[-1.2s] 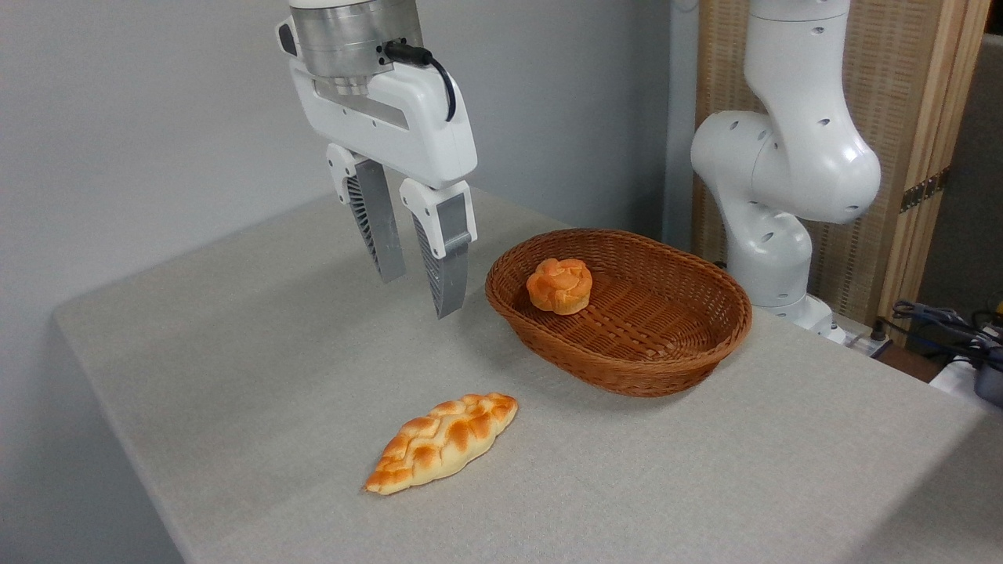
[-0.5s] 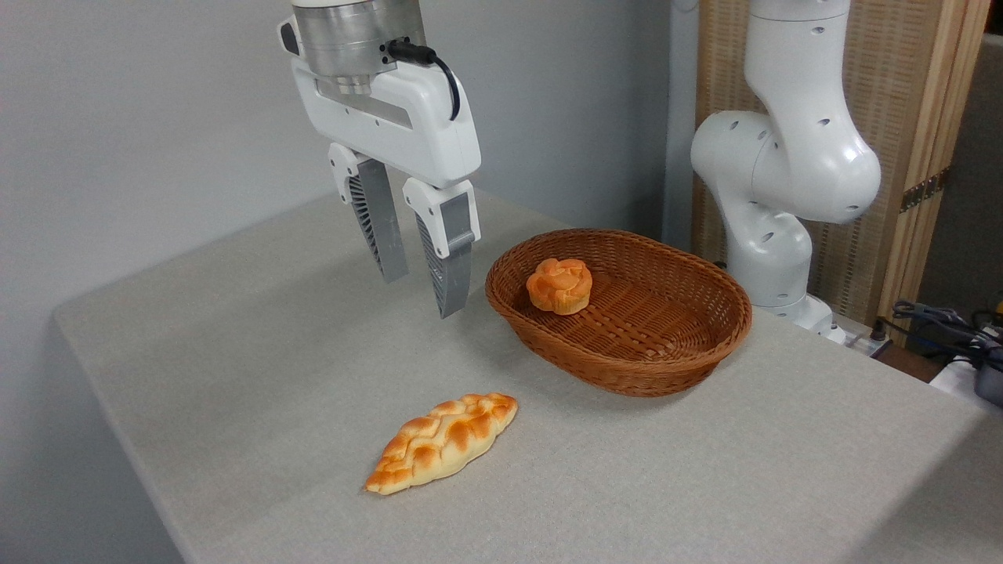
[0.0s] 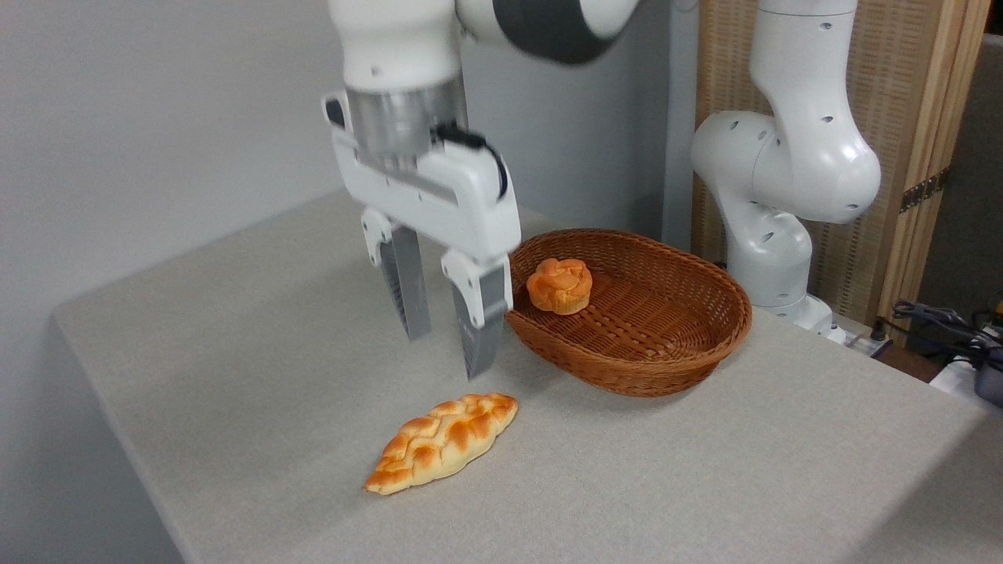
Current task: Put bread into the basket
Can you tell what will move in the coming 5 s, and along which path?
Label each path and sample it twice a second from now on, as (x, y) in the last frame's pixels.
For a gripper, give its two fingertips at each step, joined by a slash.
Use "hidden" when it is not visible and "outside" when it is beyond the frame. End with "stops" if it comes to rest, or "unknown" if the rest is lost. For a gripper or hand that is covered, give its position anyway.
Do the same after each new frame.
long braided bread loaf: (442, 442) (442, 442) (442, 442) (442, 442) (442, 441) (440, 435) (463, 390) (574, 290) (630, 289) (627, 300) (632, 311)
white gripper with grey fingers: (418, 335)/(480, 374) (429, 376)/(478, 415) (433, 401)/(480, 440) (431, 420)/(476, 461) (434, 421)/(475, 457) (440, 422)/(467, 445) (462, 374)/(491, 394) (568, 274)/(602, 287) (624, 275)/(655, 288) (611, 284)/(654, 302) (598, 274)/(653, 301)

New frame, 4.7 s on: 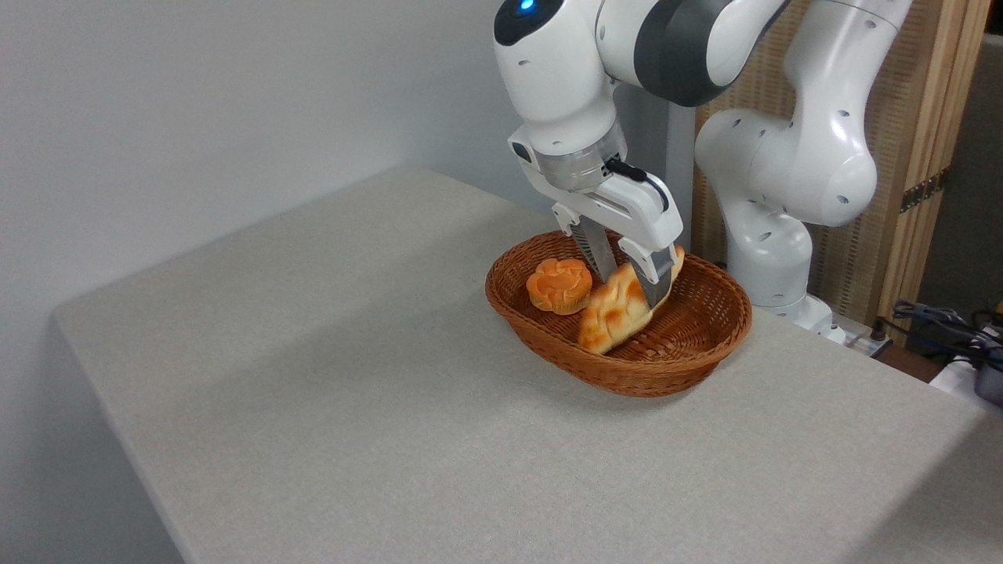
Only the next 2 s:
white gripper with grey fingers: (607, 284)/(658, 306) (592, 268)/(649, 298) (472, 247)/(522, 281) (398, 251)/(446, 288) (386, 251)/(433, 288)

